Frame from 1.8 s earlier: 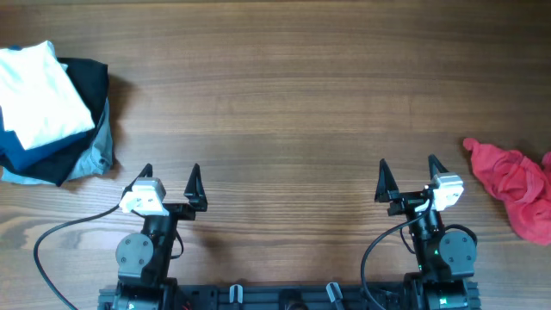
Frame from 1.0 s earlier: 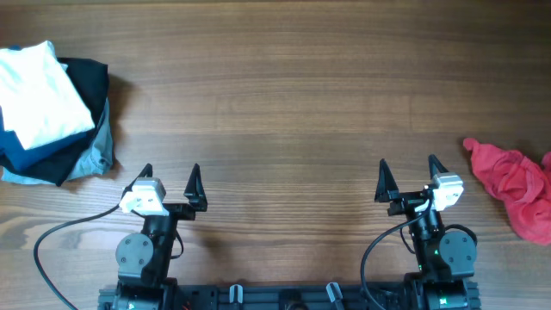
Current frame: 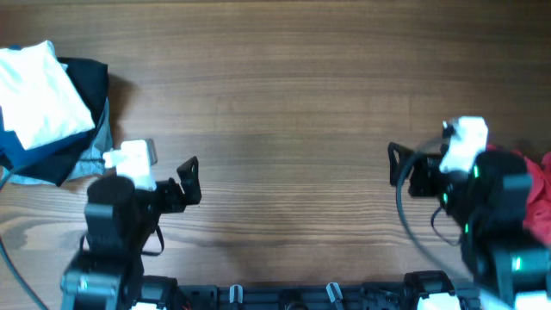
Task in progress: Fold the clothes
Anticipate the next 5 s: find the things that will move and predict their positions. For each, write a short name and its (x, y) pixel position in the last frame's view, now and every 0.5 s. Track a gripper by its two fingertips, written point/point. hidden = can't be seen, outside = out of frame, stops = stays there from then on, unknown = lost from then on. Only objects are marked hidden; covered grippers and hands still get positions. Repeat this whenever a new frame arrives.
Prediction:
red t-shirt: (522, 188) (522, 188) (522, 188) (524, 184) (422, 150) (342, 118) (337, 106) stops
robot's left gripper: (148, 163)/(195, 160) (151, 162)/(197, 157) (151, 162)/(197, 157) (150, 160)/(197, 155) (150, 155)/(197, 150) (172, 115)/(216, 120) (210, 123)/(248, 126) (267, 147)/(303, 155) (309, 162)/(342, 160) (322, 154)/(340, 151) (324, 152)/(324, 152)
robot's right gripper: (392, 144)/(439, 145) (445, 116)/(489, 134) (458, 150)/(488, 163) (478, 156)/(478, 156) (362, 93)/(362, 93) (332, 88)/(333, 88) (268, 6)/outside (406, 75)/(454, 87) (451, 86)/(498, 110) (449, 95)/(495, 118) (448, 97)/(495, 120)

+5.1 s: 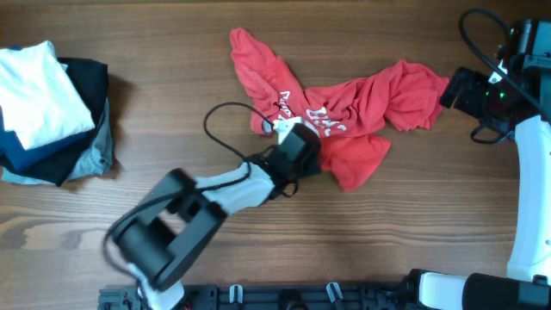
red t-shirt: (336, 107) (288, 125) (288, 125) (290, 125) (290, 125) (289, 124) (270, 119) (220, 105) (207, 120) (200, 129) (200, 129)
robot's left gripper: (314, 157)/(314, 157) (163, 172)/(163, 172) (157, 196)/(179, 177) (200, 189)/(208, 185) (194, 167)/(194, 167) (191, 174)/(191, 174) (191, 175)/(191, 175) (92, 51)/(92, 51) (126, 112)/(126, 112) (121, 117)/(121, 117) (122, 118)/(122, 118)
robot's right gripper: (449, 94)/(495, 117) (412, 113)/(453, 130) (379, 104)/(410, 118) (379, 106)/(409, 120) (384, 92)/(411, 103) (381, 93)/(402, 107) (392, 96)/(392, 97) (509, 12)/(510, 12) (387, 84)/(393, 84) (277, 126)/(300, 116) (268, 128)/(290, 123)

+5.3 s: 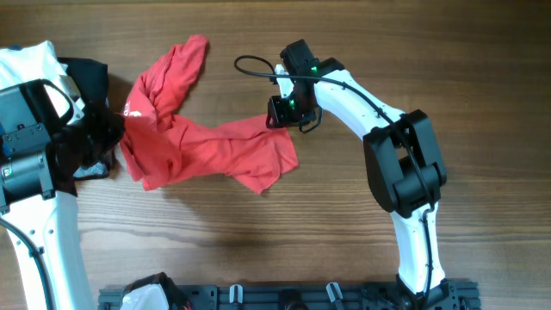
red t-shirt: (200, 129) (200, 129) (236, 105) (280, 123) (305, 141) (288, 46) (293, 72) (293, 92) (290, 101) stops
robot's left gripper: (121, 118)/(121, 118) (122, 119)/(122, 119) (124, 105)/(124, 105) (92, 101)/(92, 101) (93, 77)/(93, 77) outside (176, 105)/(176, 104) (190, 202)/(190, 202) (156, 171)/(156, 171) (156, 124)/(156, 124) (168, 108)/(178, 101)
robot's right gripper: (268, 125)/(280, 124) (276, 130)/(276, 130) (365, 66)/(366, 66) (436, 59)/(436, 59) (510, 45)/(510, 45) outside (449, 77)/(449, 77) (454, 157)/(455, 157) (454, 152)/(454, 152) (439, 126)/(440, 126) (420, 109)/(434, 115)

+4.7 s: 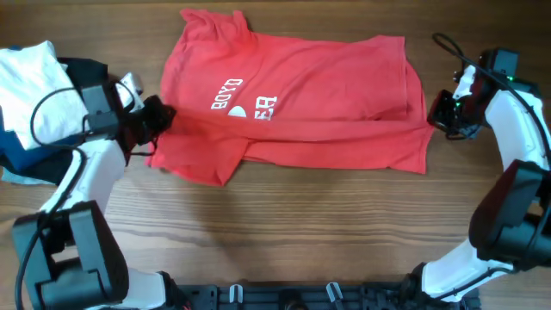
red t-shirt: (288, 102) (289, 102) (289, 102) (289, 102) (289, 102) (289, 103) (289, 103) (289, 101) (289, 100) (285, 103) (285, 127)
robot's left gripper: (173, 111)/(173, 111) (162, 143)/(181, 124) (174, 168)/(198, 152) (170, 160)/(187, 149) (182, 142)/(182, 142) (183, 150)/(184, 149) (187, 136)/(187, 136) (195, 121)/(211, 107) (166, 154)/(186, 141) (158, 156)/(177, 144) (159, 196)/(159, 196)
robot's right gripper: (433, 121)/(433, 121) (415, 125)/(429, 132) (401, 132)/(415, 138) (401, 135)/(415, 141) (401, 136)/(415, 141) (401, 136)/(414, 141) (401, 136)/(414, 141) (401, 136)/(415, 142) (402, 149)/(428, 160) (402, 162)/(402, 163) (423, 198)/(424, 198)

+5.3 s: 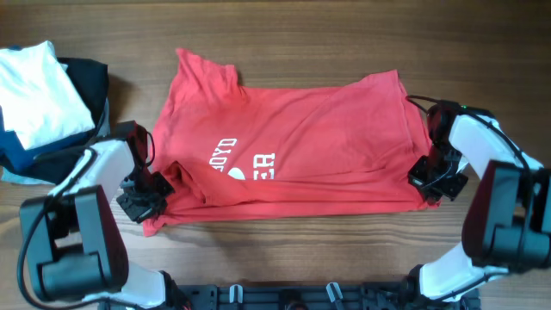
red t-shirt: (288, 150) (293, 152) (293, 152) (293, 153) (293, 154) (293, 154) (294, 154) (297, 159) (298, 179) (298, 185) (299, 187)
robot's left gripper: (160, 217)/(160, 217) (134, 148)/(167, 124) (165, 87)/(193, 71) (198, 99)/(198, 99) (190, 102)/(190, 102) (189, 108)/(189, 108) (189, 111)/(189, 111) (187, 120)/(187, 120) (171, 156)/(171, 156) (174, 185)/(174, 185) (165, 203)/(183, 195)
robot's right gripper: (428, 203)/(428, 203) (415, 161)/(450, 180) (404, 158)/(443, 178) (406, 147)/(436, 163) (396, 74)/(428, 84) (375, 63)/(402, 71) (386, 74)/(386, 74) (434, 78)/(434, 78) (456, 150)/(456, 150) (454, 189)/(454, 189) (459, 198)/(460, 198)

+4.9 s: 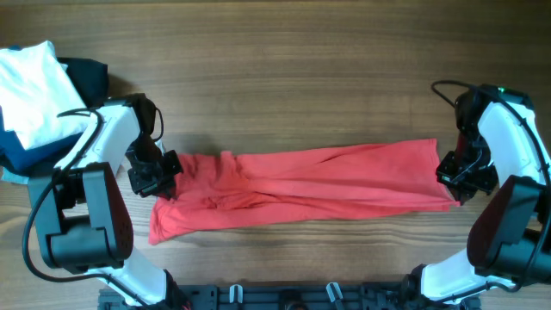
robot's left gripper: (173, 200)/(176, 198) (159, 195)/(180, 185) (198, 162)/(226, 155) stops
robot's right gripper: (460, 203)/(460, 203) (439, 180)/(442, 182) (420, 208)/(433, 215) (417, 204)/(446, 222) (426, 215)/(426, 215) (460, 194)/(460, 194) (437, 198)/(450, 210) (425, 208)/(432, 216) (441, 187)/(441, 187) (446, 194)/(446, 195) (447, 174)/(448, 174)

